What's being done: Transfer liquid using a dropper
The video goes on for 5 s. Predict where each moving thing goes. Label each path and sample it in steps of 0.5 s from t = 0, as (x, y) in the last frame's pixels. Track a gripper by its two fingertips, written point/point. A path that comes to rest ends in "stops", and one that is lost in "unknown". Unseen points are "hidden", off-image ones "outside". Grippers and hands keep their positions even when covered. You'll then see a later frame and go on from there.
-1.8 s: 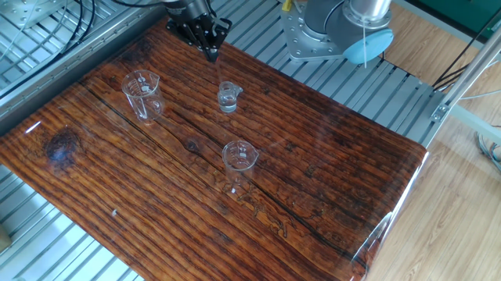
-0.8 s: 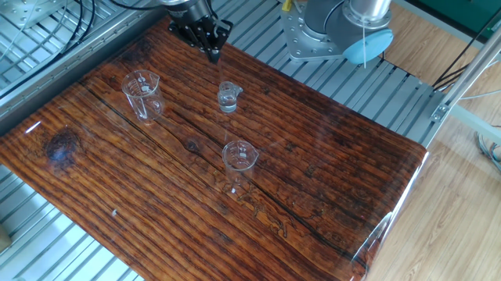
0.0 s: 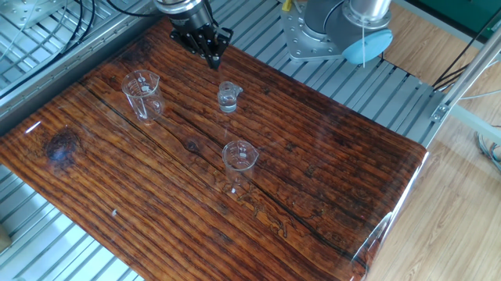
glass dropper with red bulb: (220, 80) (221, 83) (221, 84) (221, 85) (221, 85) (221, 86) (221, 87) (223, 91) stops
gripper: (217, 65)/(216, 64) (218, 68)/(217, 68) (218, 70)/(218, 70) (219, 72)/(218, 72) (218, 70)/(217, 70) (217, 70)/(216, 70) (219, 72)/(215, 72) (228, 73)/(210, 72) (231, 73)/(211, 73) (230, 75)/(209, 74) (225, 84)/(209, 82)

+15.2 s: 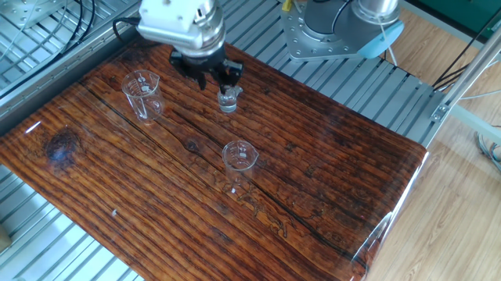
gripper: (225, 88)/(205, 84) (225, 109)/(205, 105) (227, 116)/(207, 112) (232, 111)/(215, 109) (233, 101)/(217, 99) (234, 98)/(218, 97) (235, 97)/(221, 97) (236, 92)/(214, 97) (233, 101)/(218, 109) (232, 97)/(217, 106) (235, 88)/(220, 98)

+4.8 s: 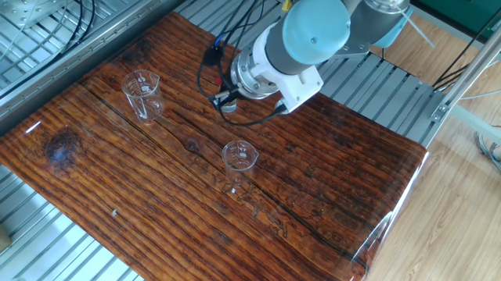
gripper: (233, 91)/(219, 101) (235, 86)/(221, 97) (235, 86)/(220, 96) (233, 84)/(219, 94) (232, 86)/(219, 95) (231, 85)/(219, 94) (230, 86)/(219, 93) (229, 87)/(221, 93) stops

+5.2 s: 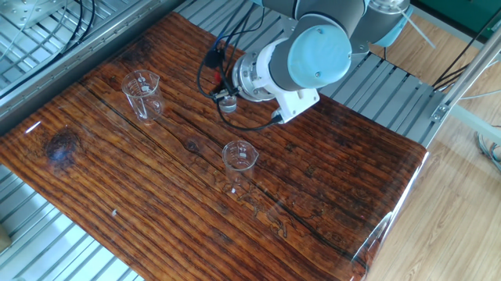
gripper: (227, 85)/(221, 89) (226, 83)/(220, 87) (224, 84)/(219, 87) (224, 87)/(217, 91) (224, 86)/(217, 90) (223, 85)/(217, 89) (221, 87)/(214, 91) (220, 91)/(214, 96) stops

